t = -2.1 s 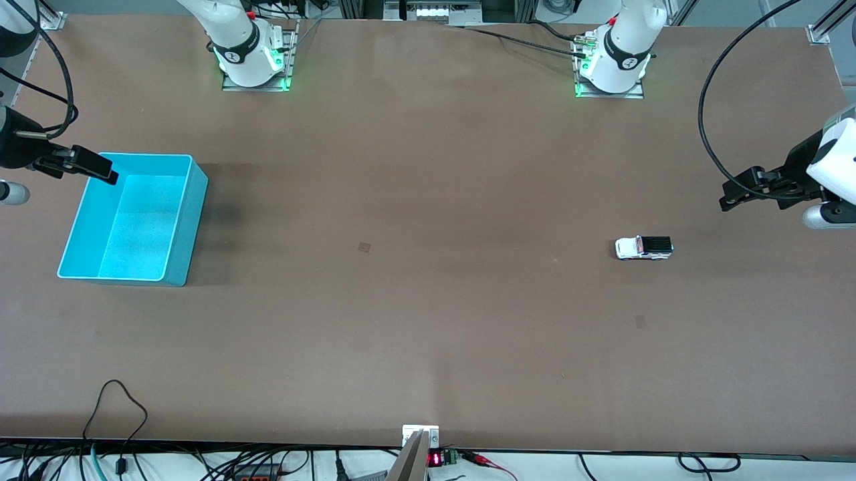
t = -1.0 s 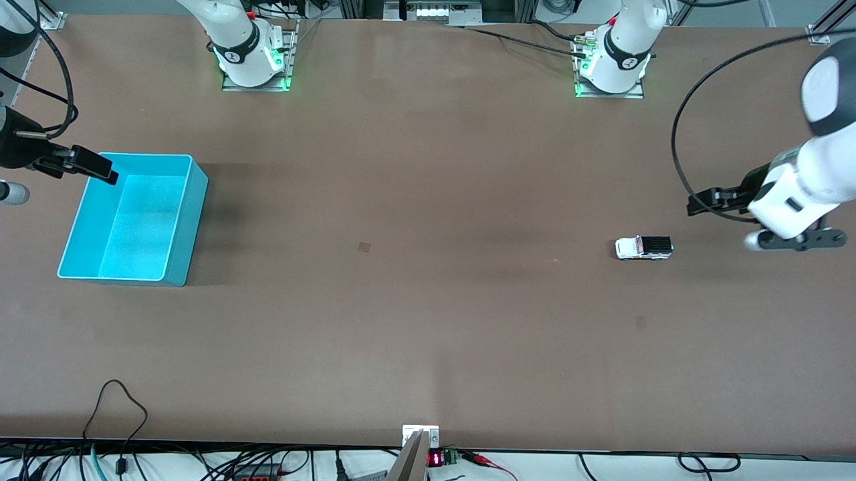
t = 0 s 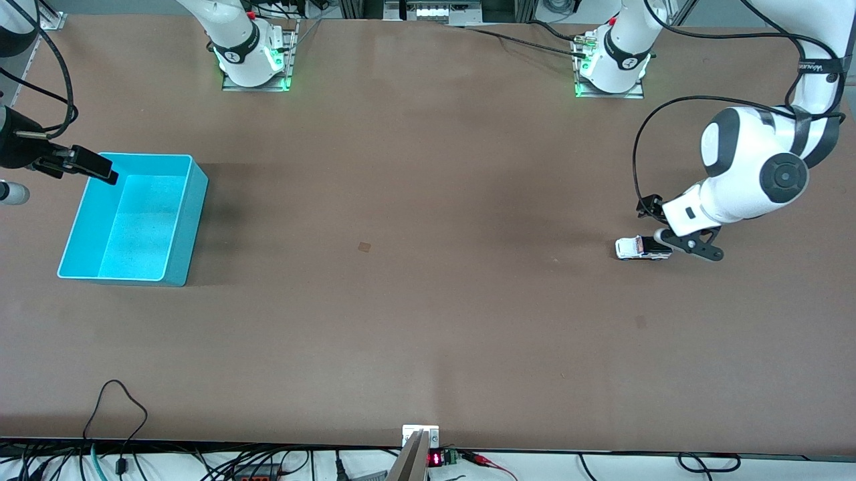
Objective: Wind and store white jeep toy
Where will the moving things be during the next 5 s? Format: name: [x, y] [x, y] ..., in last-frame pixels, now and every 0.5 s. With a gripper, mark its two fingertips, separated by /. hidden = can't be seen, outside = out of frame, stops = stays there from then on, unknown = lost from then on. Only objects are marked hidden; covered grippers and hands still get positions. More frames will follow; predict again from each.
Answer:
robot's left gripper: [642, 214]/[678, 227] [659, 217]/[684, 247] [657, 219]/[671, 253] [654, 226]/[661, 260] [653, 225]/[660, 259] [654, 227]/[660, 261] [652, 226]/[657, 259] [652, 226]/[656, 260] [653, 226]/[657, 259] [650, 228]/[654, 258] [650, 235]/[652, 254]

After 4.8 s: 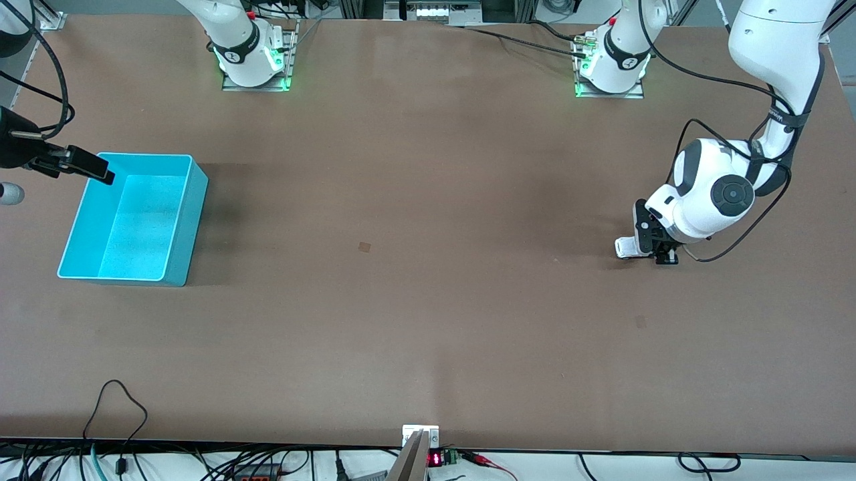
white jeep toy: [642, 246] [642, 244] [643, 244] [634, 243] [633, 242] [635, 242] [636, 242] [645, 242] [656, 243] [666, 243] [676, 243]
robot's left gripper: [650, 232]/[653, 255] [651, 235]/[652, 253] [652, 236]/[652, 254] [643, 235]/[644, 253] [642, 233]/[642, 251] [643, 233]/[644, 251] [644, 233]/[644, 251] [653, 233]/[654, 251] [664, 234]/[666, 252] [672, 233]/[673, 251] [682, 233]/[685, 251]

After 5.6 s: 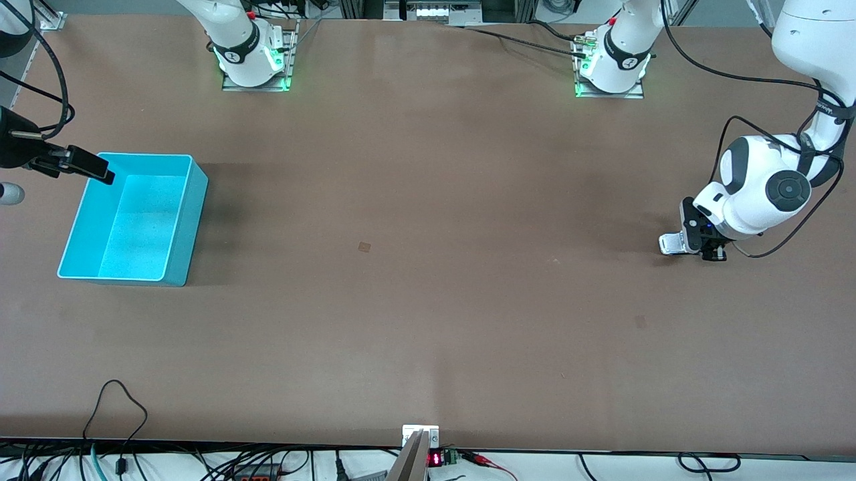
white jeep toy: [687, 243] [702, 242] [709, 242] [701, 242] [665, 243] [599, 246] [527, 248] [443, 251] [365, 253] [296, 255] [275, 256]
robot's left gripper: [695, 233]/[698, 251] [710, 232]/[713, 250] [717, 232]/[720, 250] [720, 224]/[724, 256] [729, 205]/[736, 243] [718, 216]/[725, 255] [703, 223]/[712, 262] [695, 227]/[714, 266] [682, 233]/[712, 269] [684, 240]/[726, 269] [695, 245]/[746, 263]

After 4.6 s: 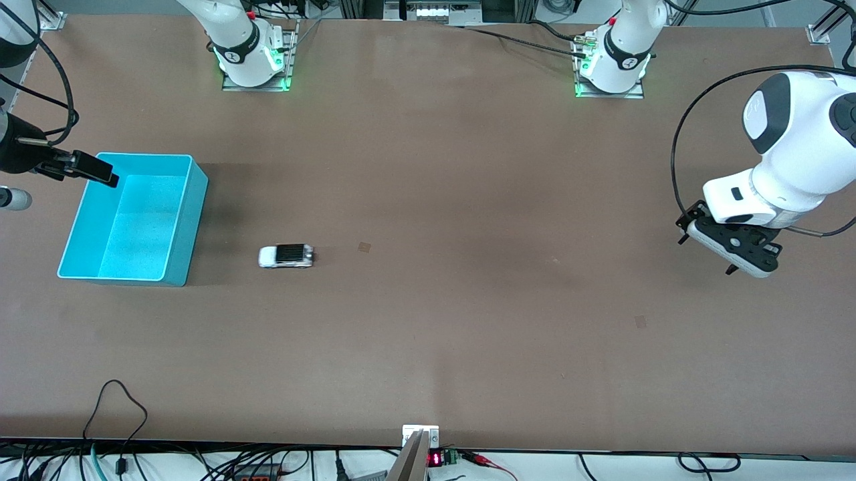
white jeep toy: [286, 255] [273, 256] [260, 256] [249, 257] stops
robot's left gripper: [684, 241]/[727, 268] [699, 245]/[750, 261] [724, 241]/[779, 249] [734, 231]/[786, 232] [745, 217]/[797, 215] [745, 205]/[798, 203] stops
robot's right gripper: [66, 176]/[114, 182] [69, 177]/[116, 184] [94, 191]/[140, 194] [112, 200]/[154, 190] [136, 218]/[176, 198] [148, 239]/[178, 207] [173, 247]/[197, 212] [197, 258]/[213, 223] [215, 268]/[225, 232] [228, 271]/[234, 236] [234, 275]/[238, 241]

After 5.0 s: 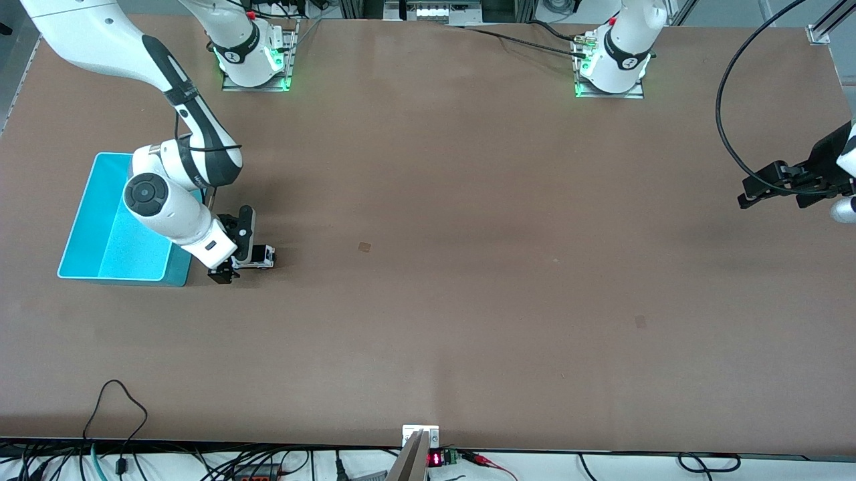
white jeep toy: [249, 257] [249, 257] [249, 257] [249, 257] [238, 253] [220, 248] [202, 243] [173, 231] [139, 215] [127, 202] [128, 194]
robot's left gripper: [743, 203]/[796, 202] [743, 203]/[796, 202] [744, 203]/[797, 202] [744, 203]/[797, 202] [741, 205]/[794, 205] [731, 205]/[783, 205] [730, 200]/[782, 200] [730, 199]/[782, 199] [726, 198]/[778, 199] stops
robot's right gripper: [234, 275]/[238, 241] [239, 277]/[243, 243] [241, 277]/[245, 244] [242, 278]/[247, 245] [247, 274]/[249, 253] [246, 275]/[249, 257] [199, 263]/[211, 244] [154, 232]/[175, 219] [129, 216]/[152, 205] [100, 199]/[125, 195] [116, 194]/[138, 195]

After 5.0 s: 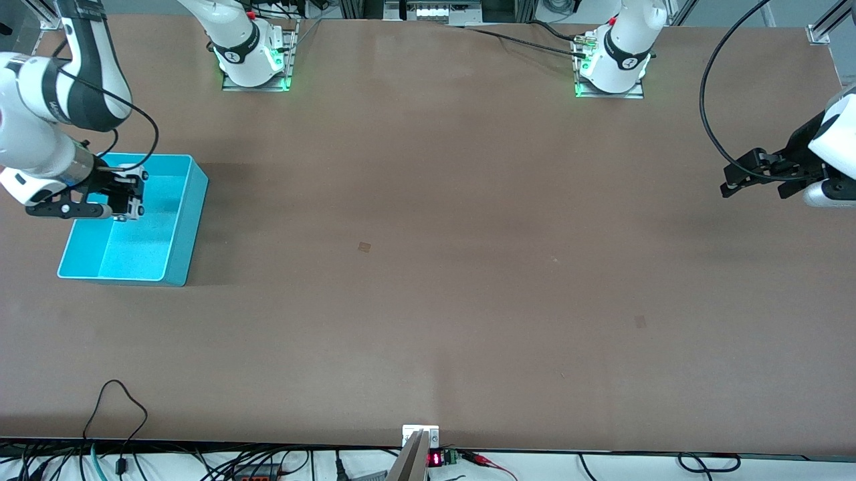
white jeep toy: [128, 194] [139, 197] [147, 200] [154, 203] [160, 204] stops
robot's left gripper: [725, 192]/[777, 193] [729, 190]/[782, 192] [732, 191]/[785, 191] [733, 191]/[787, 191] [744, 191]/[797, 190] [730, 189]/[783, 190] [737, 190]/[790, 190] [736, 188]/[789, 188] [733, 188]/[785, 187] [733, 188]/[785, 187] [726, 187]/[779, 187]
robot's right gripper: [116, 194]/[138, 195] [129, 196]/[150, 197] [135, 200]/[154, 201] [140, 204]/[159, 205] [147, 205]/[166, 206] [148, 205]/[166, 206] [141, 204]/[170, 206] [131, 207]/[166, 209] [109, 207]/[148, 209] [76, 193]/[123, 194] [24, 175]/[81, 177]

